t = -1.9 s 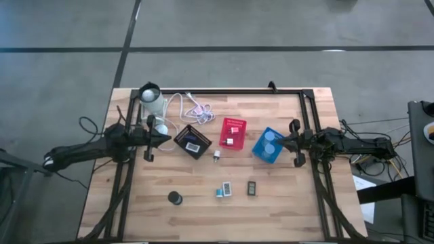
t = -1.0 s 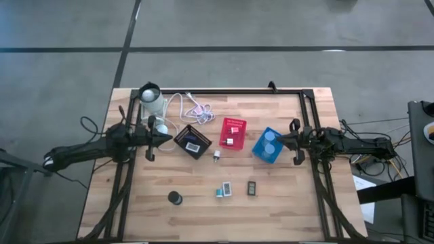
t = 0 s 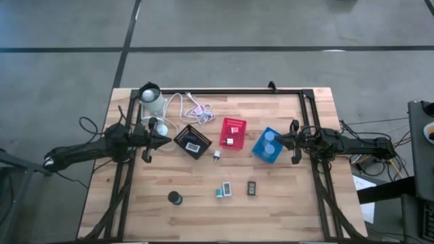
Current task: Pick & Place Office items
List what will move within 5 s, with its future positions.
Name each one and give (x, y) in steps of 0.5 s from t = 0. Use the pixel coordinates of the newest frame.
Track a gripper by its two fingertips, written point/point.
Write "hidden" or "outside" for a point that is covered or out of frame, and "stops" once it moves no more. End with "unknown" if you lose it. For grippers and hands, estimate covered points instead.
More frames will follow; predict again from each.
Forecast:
robot's right gripper: (274, 138)/(274, 138) (275, 134)/(275, 134) (277, 126)/(277, 126) (255, 141)/(255, 141) (228, 164)/(228, 164) (204, 178)/(204, 177) (187, 194)/(184, 182) (195, 184)/(194, 178) (248, 151)/(248, 151) (276, 144)/(276, 144) (282, 146)/(282, 146)

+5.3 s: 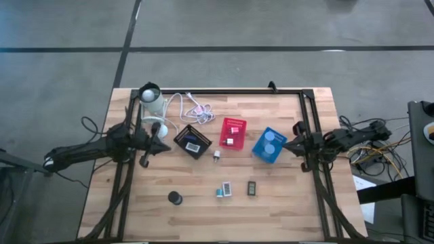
robot's left gripper: (170, 150)/(170, 150) (165, 157)/(164, 158) (151, 139)/(150, 140) (157, 139)/(157, 140) (168, 161)/(168, 162) (176, 184)/(175, 188) (181, 190)/(176, 204) (179, 191)/(173, 207) (175, 191)/(172, 207) (166, 204)/(169, 219) (167, 205)/(175, 216)

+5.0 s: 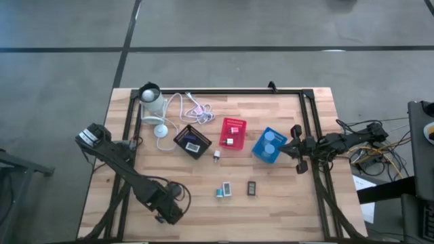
blue bottle with black lid: hidden hidden hidden hidden (180, 185) (176, 163) (181, 155) (186, 146) (201, 141) (222, 139) (238, 140)
robot's left gripper: (167, 205)/(175, 216) (167, 204)/(175, 215) (168, 204)/(173, 211) (175, 202)/(177, 210) (181, 177)/(179, 188) (178, 153)/(176, 164) (188, 149)/(186, 159) (187, 137)/(187, 147) (198, 130)/(198, 141) (224, 129)/(224, 140) (241, 130)/(240, 142)
robot's right gripper: (277, 148)/(277, 148) (278, 148)/(277, 148) (277, 148)/(277, 148) (277, 148)/(277, 148) (277, 148)/(277, 148) (277, 148)/(277, 148) (277, 148)/(277, 148) (277, 143)/(277, 143) (276, 141)/(276, 139) (270, 143)/(270, 133) (252, 146)/(254, 127)

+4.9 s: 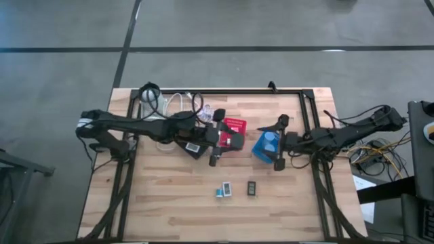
blue bottle with black lid: (237, 140) (243, 138) (244, 135) (244, 134) (244, 134) (245, 133) (247, 133) (252, 132) (259, 131) (266, 129) (278, 129)
robot's left gripper: (238, 130)/(237, 142) (245, 128)/(244, 140) (245, 123)/(244, 135) (245, 123)/(243, 134) (245, 124)/(243, 135) (245, 124)/(243, 136) (237, 121)/(234, 136) (193, 124)/(190, 136) (172, 139)/(172, 140) (171, 145)/(171, 146) (174, 147)/(174, 148)
robot's right gripper: (255, 147)/(257, 130) (247, 142)/(248, 124) (241, 143)/(242, 124) (234, 142)/(234, 124) (231, 140)/(231, 131) (232, 140)/(232, 132) (232, 140)/(232, 132) (239, 139)/(239, 130) (243, 139)/(242, 130) (244, 140)/(243, 131) (269, 135)/(268, 126)

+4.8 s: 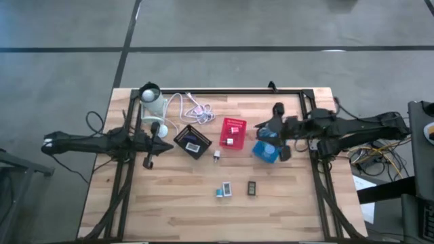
blue bottle with black lid: (271, 129) (290, 129) (302, 131) (302, 133) (299, 132) (288, 134) (277, 135) (267, 137) (257, 139) (250, 140) (248, 139)
robot's left gripper: (174, 147)/(174, 147) (174, 147)/(174, 148) (175, 148)/(174, 149) (175, 148)/(174, 149) (175, 148)/(175, 148) (176, 139)/(176, 140) (191, 135)/(191, 135) (214, 125)/(215, 132) (231, 120)/(232, 135) (245, 121)/(245, 138) (247, 120)/(247, 137)
robot's right gripper: (256, 137)/(255, 127) (283, 136)/(282, 127) (289, 142)/(287, 134) (291, 141)/(289, 134) (286, 141)/(285, 133) (275, 142)/(274, 134) (265, 144)/(264, 136) (253, 145)/(253, 137) (246, 146)/(245, 138) (237, 149)/(236, 140) (236, 148)/(235, 139)

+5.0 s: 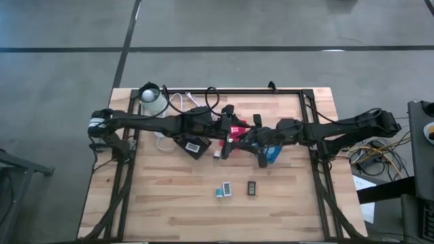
blue bottle with black lid: (248, 139) (243, 138) (243, 138) (243, 136) (243, 135) (242, 134) (242, 133) (241, 133) (238, 133) stops
robot's left gripper: (247, 120)/(247, 137) (249, 121)/(249, 136) (250, 124)/(249, 135) (250, 126)/(249, 136) (245, 122)/(244, 133) (243, 119)/(241, 130) (241, 119)/(240, 130) (241, 120)/(240, 132) (242, 122)/(240, 135) (243, 124)/(241, 135) (237, 127)/(235, 137)
robot's right gripper: (236, 148)/(235, 139) (233, 148)/(232, 140) (233, 146)/(233, 138) (236, 151)/(235, 139) (247, 150)/(245, 135) (246, 152)/(245, 138) (241, 144)/(241, 134) (238, 138)/(238, 138) (238, 136)/(238, 136) (238, 136)/(238, 136) (239, 139)/(239, 139)

